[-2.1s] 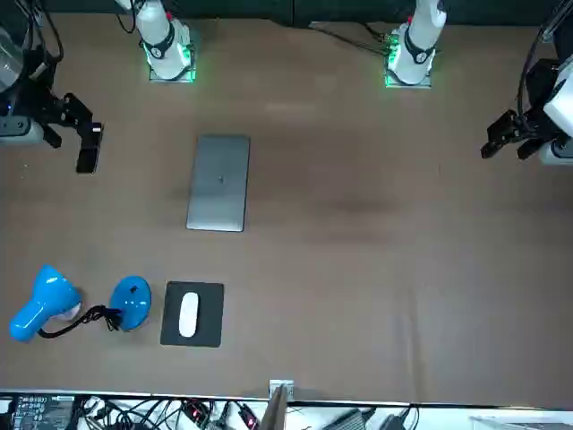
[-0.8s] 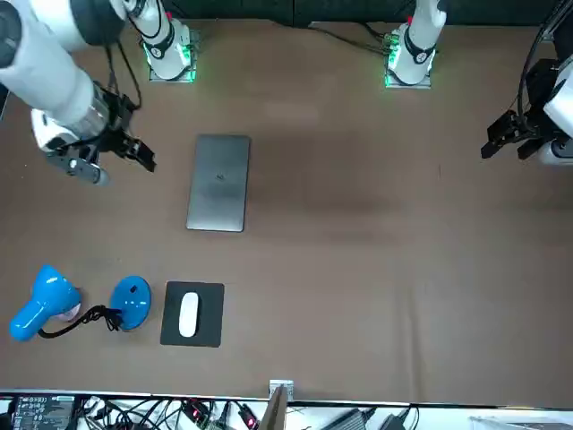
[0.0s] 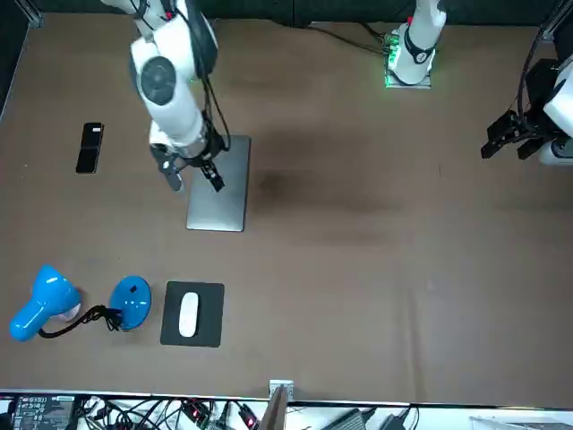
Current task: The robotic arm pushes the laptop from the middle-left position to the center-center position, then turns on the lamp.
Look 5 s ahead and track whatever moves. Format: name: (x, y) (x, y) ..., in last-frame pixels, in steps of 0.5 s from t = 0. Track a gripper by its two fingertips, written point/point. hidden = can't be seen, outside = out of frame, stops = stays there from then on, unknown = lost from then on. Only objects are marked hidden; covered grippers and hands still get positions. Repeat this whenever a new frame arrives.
silver laptop: (219, 182) (219, 182) (219, 182) (219, 182) (219, 182) (219, 182) (219, 182) (216, 182) (207, 181) (197, 180) (184, 179)
left gripper: (221, 188)/(218, 191) (245, 198)/(241, 200) (252, 205)/(248, 205) (253, 204)/(248, 204) (253, 200)/(249, 200) (252, 198)/(248, 198) (250, 197)/(246, 197) (245, 196)/(240, 196) (234, 194)/(229, 194) (224, 194)/(219, 194) (210, 193)/(206, 193)

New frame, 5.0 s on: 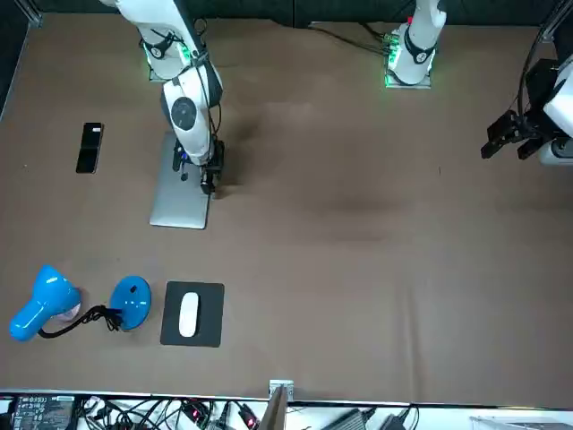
silver laptop: (184, 179) (175, 179) (167, 179) stops
left gripper: (210, 193)/(206, 193) (201, 191)/(196, 191) (192, 192)/(187, 192) (189, 195)/(185, 195) (191, 201)/(186, 202) (186, 220)/(182, 221) (176, 245)/(172, 246) (166, 267)/(161, 268) (151, 279)/(147, 281) (143, 284)/(139, 286) (141, 287)/(138, 290)

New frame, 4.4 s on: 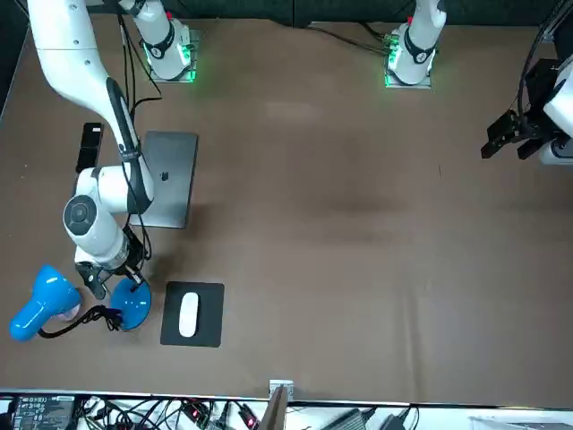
left gripper: (143, 283)/(140, 286) (142, 286)/(138, 289) (140, 290)/(136, 292) (139, 292)/(136, 294) (139, 293)/(135, 296) (137, 296)/(134, 299) (148, 287)/(145, 290) (157, 274)/(154, 278) (152, 255)/(149, 260) (130, 233)/(127, 239) (111, 207)/(105, 212)

